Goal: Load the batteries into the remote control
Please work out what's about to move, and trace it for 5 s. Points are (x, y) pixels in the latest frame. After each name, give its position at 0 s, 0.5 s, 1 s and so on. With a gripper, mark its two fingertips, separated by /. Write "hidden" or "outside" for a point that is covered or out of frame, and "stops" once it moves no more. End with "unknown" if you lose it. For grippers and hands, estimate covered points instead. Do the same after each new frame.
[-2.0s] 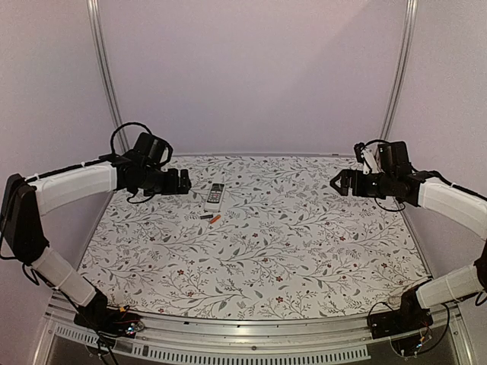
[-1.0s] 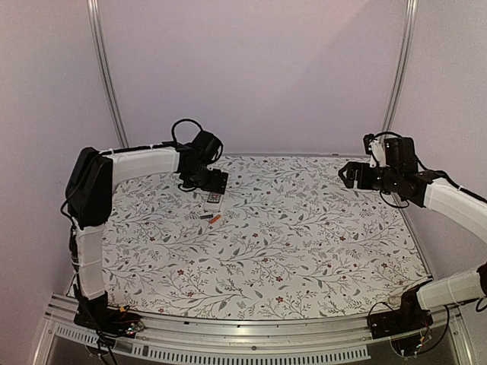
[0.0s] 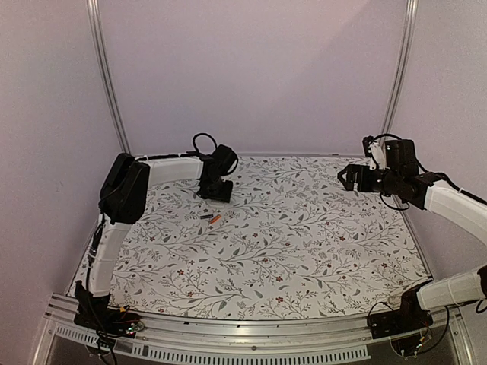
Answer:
white remote control: (215, 196) (252, 195) (276, 209) (291, 212) (290, 215) (288, 212) (287, 208) (288, 208) (284, 203) (278, 197) (267, 203)
robot's left gripper: (213, 196)/(226, 199) (243, 198)/(256, 202) (260, 205)/(269, 218) (274, 211)/(282, 229) (275, 212)/(283, 231) (260, 192)/(276, 227) (271, 202)/(281, 236) (271, 202)/(274, 213) (272, 204)/(273, 209) (260, 189)/(264, 195) (250, 197)/(251, 201)
robot's right gripper: (338, 175)/(363, 177) (334, 179)/(355, 178) (329, 180)/(343, 187) (305, 202)/(316, 212) (295, 207)/(299, 212) (295, 205)/(297, 208) (295, 203)/(297, 206) (293, 198)/(295, 202) (290, 187)/(296, 210) (316, 161)/(321, 172) (319, 173)/(320, 172)

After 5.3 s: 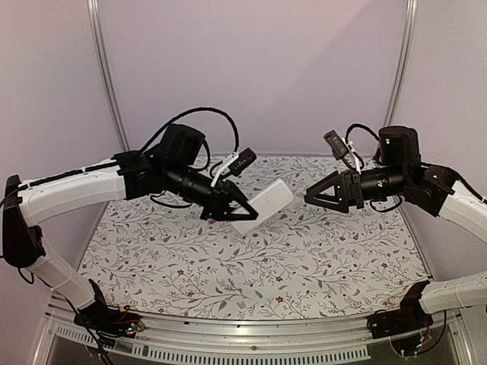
white remote control: (262, 207) (272, 218) (277, 228) (283, 219) (286, 208) (284, 193) (282, 193) (282, 193) (284, 194) (286, 194) (292, 193)
white battery cover: (240, 222) (250, 233) (253, 241) (259, 227) (261, 210) (259, 190) (256, 190) (256, 190) (254, 190) (253, 191) (262, 191)
robot's left gripper: (255, 212)/(256, 215) (267, 225)/(266, 227) (272, 235)/(271, 237) (267, 225)/(266, 234) (229, 183)/(240, 193) (245, 193)/(255, 196) (255, 192)/(260, 193) (253, 190)/(259, 191) stops
robot's right gripper: (306, 199)/(307, 193) (289, 224)/(290, 215) (283, 231)/(284, 228) (283, 228)/(283, 227) (294, 209)/(296, 208) (286, 195)/(287, 195) (282, 196)/(284, 197) (283, 195)/(284, 196) (285, 195)/(286, 196) (287, 195)/(288, 195) (292, 195)/(294, 195)

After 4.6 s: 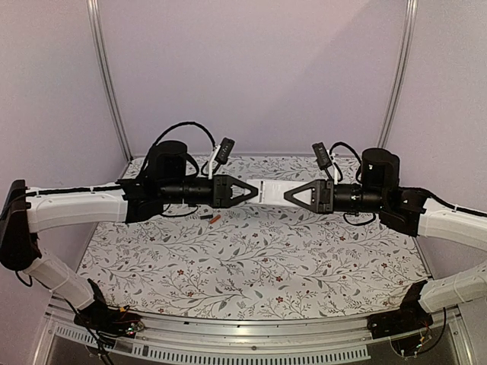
white remote control: (286, 194) (293, 193) (297, 194) (295, 211) (291, 225) (290, 230) (291, 233) (287, 239) (284, 245) (287, 238) (300, 226)
white battery cover: (253, 191) (259, 197) (249, 218) (245, 226) (244, 227) hidden hidden hidden hidden (244, 227) (244, 227)
robot's left gripper: (254, 192)/(257, 192) (252, 189)/(259, 190) (252, 189)/(261, 191) (235, 193)/(248, 208) (258, 218)/(262, 228) (266, 228)/(266, 230) (266, 228)/(266, 231) (261, 233)/(261, 235) (258, 240)/(258, 242) (236, 197)/(245, 221) (211, 192)/(223, 198)
robot's right gripper: (287, 195)/(288, 195) (293, 194)/(295, 195) (295, 192)/(297, 193) (299, 215)/(301, 215) (295, 228)/(295, 227) (297, 230)/(297, 229) (298, 230)/(298, 229) (295, 237)/(294, 235) (289, 250)/(289, 250) (294, 240)/(294, 240) (306, 229)/(307, 229)

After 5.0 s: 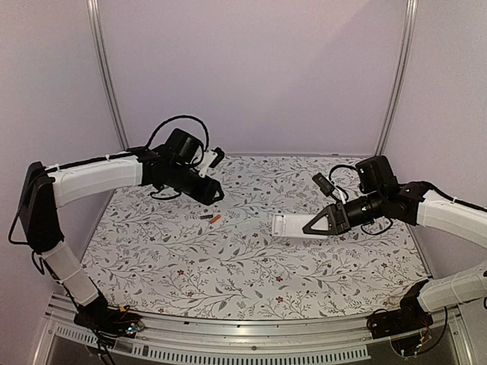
white remote control: (300, 226) (302, 225) (301, 225) (301, 225) (301, 225) (301, 225) (298, 214) (293, 208) (292, 206) (294, 203) (295, 199)
black battery: (206, 217) (206, 217) (206, 217) (206, 217) (205, 214) (205, 212) (200, 199) (235, 190) (265, 189) (272, 190) (272, 190)
robot's left gripper: (210, 191)/(223, 198) (206, 204)/(216, 209) (203, 212)/(209, 218) (202, 212)/(207, 217) (200, 214)/(204, 216) (207, 209)/(210, 212) (205, 205)/(207, 206) (242, 173)/(244, 175) (269, 185)/(271, 186) stops
robot's right gripper: (305, 230)/(306, 230) (307, 229)/(308, 229) (306, 228)/(308, 229) (306, 229)/(308, 229) (306, 228)/(308, 229) (306, 229)/(307, 229) (303, 219)/(304, 219) (297, 211)/(298, 211) (295, 211)/(296, 212) (297, 204)/(298, 205) (297, 203)/(298, 204)

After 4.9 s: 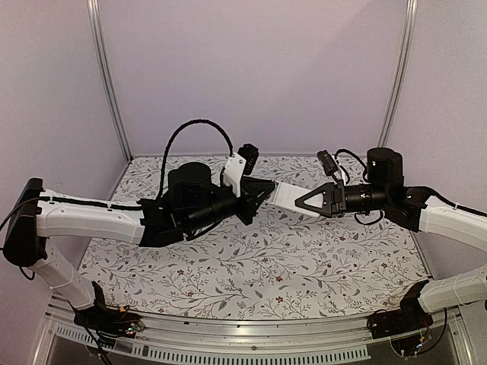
robot's left gripper: (271, 184)/(273, 186) (268, 181)/(276, 187) (258, 176)/(283, 191) (236, 184)/(256, 178) (256, 197)/(271, 186) (270, 198)/(279, 184) (271, 198)/(278, 185) (272, 195)/(278, 183) (273, 197)/(279, 185) (274, 196)/(278, 186) (275, 188)/(277, 182)

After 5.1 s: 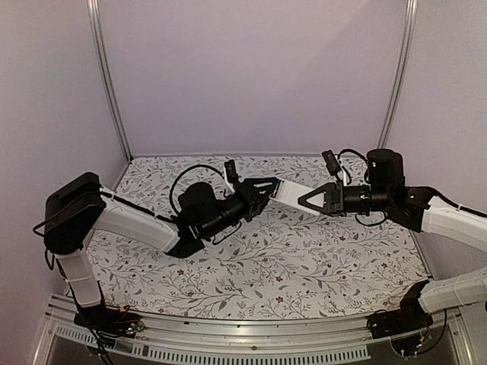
white remote control: (297, 196) (298, 202) (298, 208) (298, 210) (298, 212) (298, 214) (299, 217) (300, 219) (300, 220) (300, 219) (292, 219)
black battery: (277, 189) (275, 195) (274, 202) (273, 204) (272, 206) (274, 209) (277, 212) (279, 216) (279, 217) (279, 215) (271, 214)
orange battery: hidden hidden (215, 219) (215, 219) (215, 219) (215, 219) (215, 219) (215, 219) hidden (239, 213) (245, 195)
robot's left gripper: (275, 187)/(277, 180) (266, 181)/(274, 173) (262, 184)/(274, 188) (263, 201)/(272, 205) (265, 202)/(272, 205) (226, 185)/(243, 191) (205, 201)/(216, 206) (211, 213)/(220, 218) (215, 218)/(216, 219) (230, 218)/(231, 220) (244, 205)/(244, 206)
robot's right gripper: (299, 201)/(301, 202) (301, 199)/(302, 200) (303, 213)/(304, 213) (303, 215)/(303, 215) (302, 217)/(303, 217) (305, 215)/(306, 215) (305, 221)/(306, 221) (304, 223)/(305, 224) (304, 224)/(305, 225) (304, 223)/(306, 223) (298, 224)/(299, 225)

